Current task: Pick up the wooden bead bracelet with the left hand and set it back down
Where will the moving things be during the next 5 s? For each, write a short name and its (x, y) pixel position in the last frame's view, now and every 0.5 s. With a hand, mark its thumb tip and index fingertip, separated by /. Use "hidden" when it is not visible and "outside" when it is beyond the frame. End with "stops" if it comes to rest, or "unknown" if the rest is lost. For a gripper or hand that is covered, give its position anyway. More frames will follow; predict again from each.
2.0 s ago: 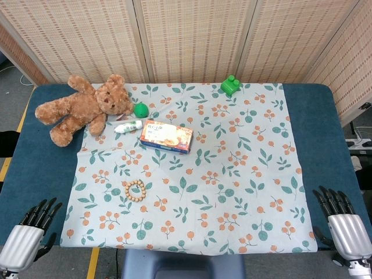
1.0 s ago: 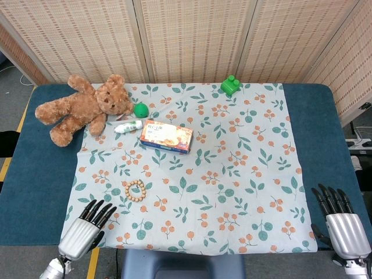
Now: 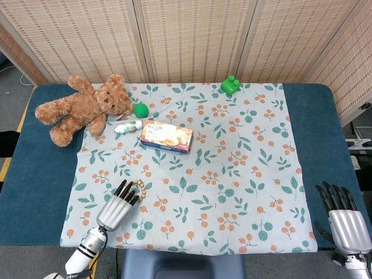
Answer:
wooden bead bracelet: (135, 191) (135, 191) (131, 191) (125, 191) (123, 181) (108, 179) (105, 166) (93, 146) (85, 141) (94, 153) (96, 155)
left robot hand: (128, 210)/(138, 196) (128, 206)/(137, 195) (128, 203)/(134, 192) (128, 197)/(132, 190) (123, 182)/(126, 170) (109, 177)/(109, 166) (109, 165)/(106, 157) (103, 148)/(96, 139) (98, 144)/(89, 137) (107, 156)/(96, 148) (109, 159)/(98, 151)
right robot hand: (316, 221)/(316, 185) (317, 221)/(318, 186) (315, 223)/(315, 187) (315, 224)/(315, 188) (313, 226)/(313, 190) (312, 227)/(311, 190) (311, 227)/(310, 190) (310, 227)/(308, 191) stops

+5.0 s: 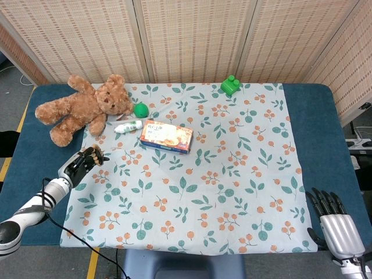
wooden bead bracelet: (96, 155) (99, 157) (104, 158) (109, 160) (108, 162) (109, 164) (110, 165) (111, 168) (111, 169) (115, 166) (121, 174)
left robot hand: (109, 159)/(98, 151) (110, 160)/(100, 153) (113, 162)/(114, 161) (112, 166)/(122, 167) (107, 160)/(121, 169) (110, 163)/(122, 171) (111, 164)/(123, 172) (113, 165)/(125, 175) (111, 173)/(127, 176) (115, 174)/(130, 173) (123, 187)/(135, 183)

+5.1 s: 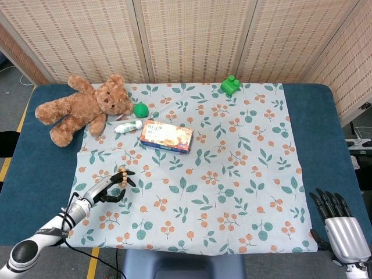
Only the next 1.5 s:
wooden bead bracelet: (123, 177) (132, 184) (127, 183) (121, 184)
left robot hand: (124, 190)/(135, 186) (129, 202)/(137, 189) (131, 203)/(140, 179) (109, 218)/(118, 191)

